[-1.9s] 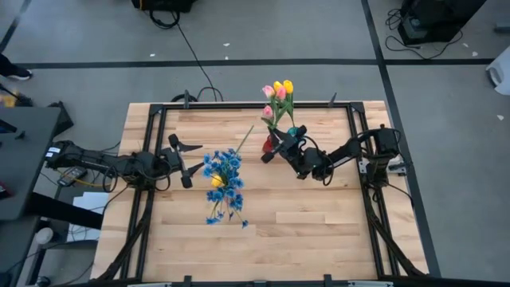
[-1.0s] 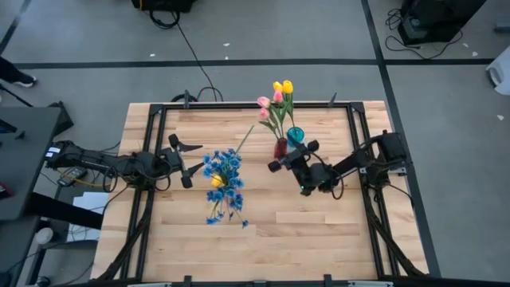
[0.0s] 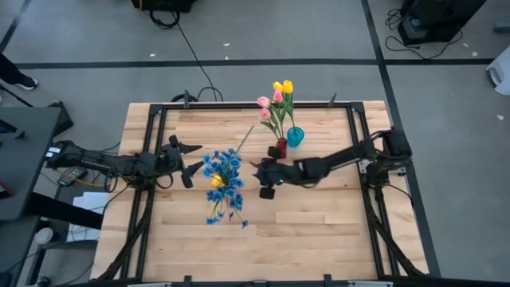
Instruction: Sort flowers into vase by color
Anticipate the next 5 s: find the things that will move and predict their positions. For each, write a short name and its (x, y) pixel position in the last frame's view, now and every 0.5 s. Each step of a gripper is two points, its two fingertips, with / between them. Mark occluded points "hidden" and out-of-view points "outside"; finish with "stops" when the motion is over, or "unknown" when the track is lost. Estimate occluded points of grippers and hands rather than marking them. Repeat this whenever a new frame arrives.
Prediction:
yellow tulip: (232, 158) (232, 158) (232, 158) (232, 158) (232, 158) (223, 149) (216, 128) (216, 99) (244, 96) (278, 103) (291, 103)
robot's right gripper: (253, 175)/(255, 167) (248, 177)/(246, 168) (243, 166)/(241, 157) (234, 162)/(231, 153) (234, 161)/(232, 156) (233, 158)/(233, 158) (215, 128)/(215, 128) (217, 91)/(217, 91) (252, 107)/(252, 107) (282, 116)/(282, 116) (299, 109)/(299, 109)

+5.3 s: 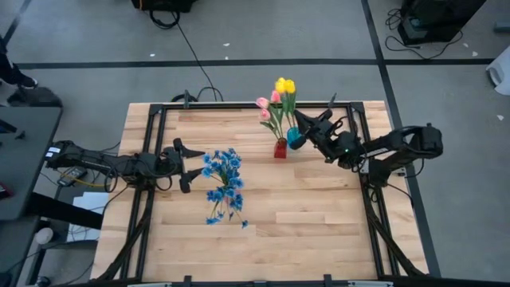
yellow tulip: (290, 107) (290, 120) (291, 121) (291, 122) (289, 122) (290, 117) (292, 111) (290, 107) (287, 114) (288, 119) (288, 120)
robot's right gripper: (294, 111)/(295, 111) (292, 134)/(294, 132) (290, 136)/(295, 131) (288, 132)/(293, 127) (288, 129)/(289, 128) (288, 127)/(288, 127) (290, 113)/(291, 112) (287, 110)/(287, 110) (287, 119)/(288, 118) (285, 126)/(288, 124) (283, 130)/(290, 123)

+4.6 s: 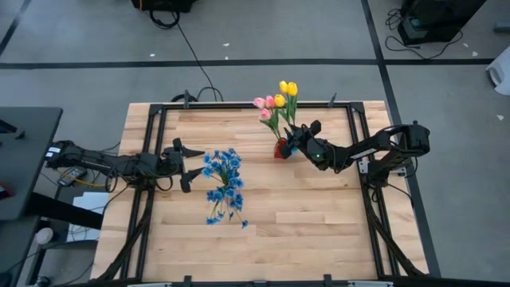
robot's left gripper: (205, 153)/(208, 167) (202, 151)/(205, 166) (196, 146)/(200, 161) (190, 145)/(195, 159) (191, 145)/(195, 159) (191, 145)/(195, 159) (190, 143)/(195, 157) (191, 143)/(197, 157) (188, 139)/(194, 152) stops
robot's right gripper: (284, 127)/(288, 124) (283, 132)/(290, 125) (294, 131)/(299, 124) (304, 124)/(309, 117) (308, 134)/(311, 128) (321, 122)/(325, 116) (338, 124)/(341, 118) (327, 131)/(330, 125) (336, 121)/(339, 116) stops

